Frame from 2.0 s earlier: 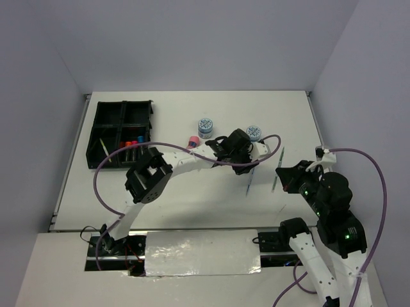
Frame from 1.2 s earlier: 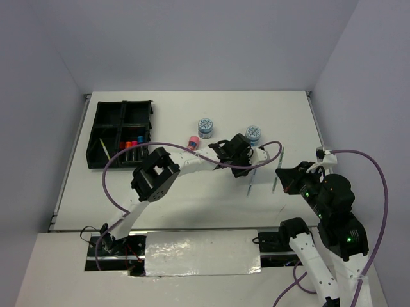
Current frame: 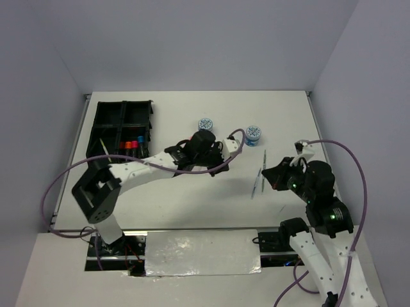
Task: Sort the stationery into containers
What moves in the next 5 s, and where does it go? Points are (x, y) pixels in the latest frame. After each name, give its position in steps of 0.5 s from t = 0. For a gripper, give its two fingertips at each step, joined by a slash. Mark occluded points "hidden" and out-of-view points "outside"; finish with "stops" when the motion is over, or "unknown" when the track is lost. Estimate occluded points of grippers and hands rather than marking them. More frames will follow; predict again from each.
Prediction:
green pen: (264, 172) (228, 199) (216, 213) (215, 219) (216, 227) (213, 227) (213, 230) (210, 232) (206, 225) (205, 222) (205, 221)
clear pen cap: hidden hidden hidden (182, 219) (184, 216) hidden hidden (182, 206) stops
robot's left gripper: (227, 167)/(228, 169) (189, 169)/(190, 172) (172, 204)/(172, 207) (179, 218)/(178, 221) (183, 214)/(182, 217) (188, 210)/(187, 213) (183, 203)/(182, 206) (178, 204)/(177, 207) stops
robot's right gripper: (264, 170)/(264, 170) (226, 198)/(226, 198) (211, 211)/(211, 211) (217, 220)/(217, 220) (216, 227)/(216, 227) (210, 222)/(210, 222) (212, 231)/(212, 231) (210, 229)/(210, 229) (205, 223)/(205, 223) (205, 221)/(205, 221) (205, 219)/(205, 219)

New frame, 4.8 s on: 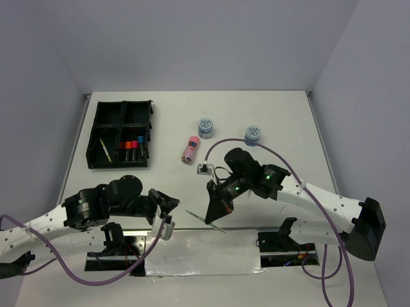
green pen: (205, 221) (205, 219) (205, 218) (205, 217) (204, 218) (202, 219) (202, 219) (203, 192) (215, 170) (220, 165) (222, 168)
clear pen cap: (182, 205) (181, 204) (181, 204) (183, 205) (184, 206) (185, 209) (188, 210) (194, 182) (211, 155) (218, 149) (221, 153)
robot's left gripper: (179, 201)/(178, 205) (179, 201)/(178, 204) (180, 202)/(179, 205) (181, 203)/(180, 206) (182, 204)/(181, 207) (184, 207)/(182, 210) (190, 201)/(185, 213) (184, 147)/(198, 176) (182, 150)/(200, 165) (209, 135)/(219, 151) (222, 152)/(226, 168)
robot's right gripper: (205, 220)/(205, 220) (205, 219)/(205, 219) (204, 215)/(204, 215) (204, 216)/(204, 216) (203, 216)/(203, 216) (202, 219)/(202, 219) (202, 219)/(202, 219) (200, 193)/(200, 193) (216, 163)/(216, 163) (223, 166)/(223, 166) (221, 168)/(221, 168)

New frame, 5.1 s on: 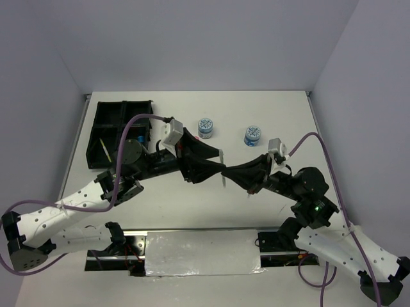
green pen: (222, 168) (221, 168) (222, 170) (220, 169) (219, 167) (217, 164) (210, 156) (207, 165) (206, 158) (192, 135) (106, 139)
clear pen cap: (221, 153) (219, 152) (221, 154) (220, 153) (218, 152) (216, 149) (207, 140) (202, 147) (204, 142) (191, 122) hidden
robot's left gripper: (222, 152)/(226, 167) (227, 160)/(228, 162) (228, 164)/(229, 165) (220, 145)/(229, 169) (217, 139)/(225, 153) (222, 141)/(223, 145) (214, 134)/(216, 137) (197, 142)/(208, 151) (200, 142)/(215, 153) (200, 135)/(201, 135) (96, 120)/(97, 119)
robot's right gripper: (221, 168)/(221, 168) (220, 169)/(220, 169) (211, 174)/(211, 171) (209, 170)/(210, 168) (209, 171)/(209, 169) (208, 168)/(208, 165) (199, 154)/(199, 151) (199, 172)/(200, 170) (199, 164)/(200, 162) (195, 165)/(206, 148) (217, 162)/(234, 155)

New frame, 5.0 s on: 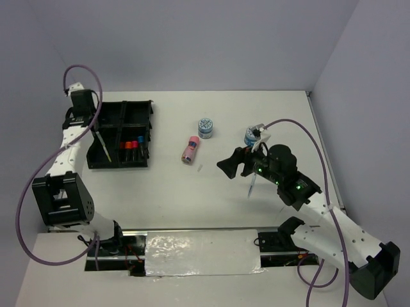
green pen: (101, 139) (105, 147) (108, 147) stops
clear pen cap: (200, 168) (200, 168) (200, 168) (200, 168) (200, 168) (200, 168) (200, 168) (200, 168) (200, 168) hidden (219, 181)
robot's left gripper: (93, 122)/(94, 122) (96, 135)/(98, 133) (85, 138)/(104, 125) (78, 132)/(99, 117) (103, 131)/(126, 123) (181, 156)/(198, 160) (196, 163)/(206, 166) (196, 163)/(204, 165) (198, 167)/(200, 167) (218, 182)/(218, 182) (220, 178)/(220, 184)
robot's right gripper: (218, 162)/(234, 156) (218, 168)/(233, 161) (221, 166)/(238, 161) (242, 166)/(263, 172) (239, 169)/(257, 174) (245, 156)/(265, 162) (250, 160)/(270, 164) (246, 166)/(266, 168) (246, 166)/(266, 168) (246, 167)/(266, 168) (249, 167)/(269, 166)

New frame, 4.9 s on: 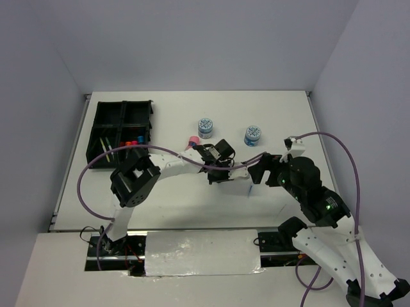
robot's left gripper: (219, 182)/(219, 182) (219, 173)/(220, 184) (212, 155)/(219, 176) (192, 162)/(214, 157) (214, 180)/(227, 165) (209, 192)/(220, 180) (212, 190)/(222, 178) (214, 187)/(224, 176) (213, 184)/(221, 173) stops
robot's right gripper: (248, 167)/(268, 167) (251, 165)/(271, 165) (254, 163)/(276, 163) (259, 156)/(282, 159) (261, 158)/(283, 161) (262, 163)/(284, 164) (260, 167)/(282, 166) (258, 169)/(279, 167) stops

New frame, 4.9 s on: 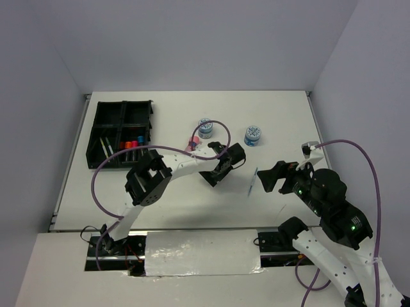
robot's left gripper: (212, 182)/(223, 172) (209, 180)/(221, 173) (209, 181)/(222, 174) (210, 183)/(222, 177) (211, 183)/(220, 179) (216, 176)/(224, 178) (218, 174)/(226, 182) (207, 173)/(222, 185) (220, 171)/(239, 167) (219, 187)/(231, 178) (218, 183)/(227, 176)

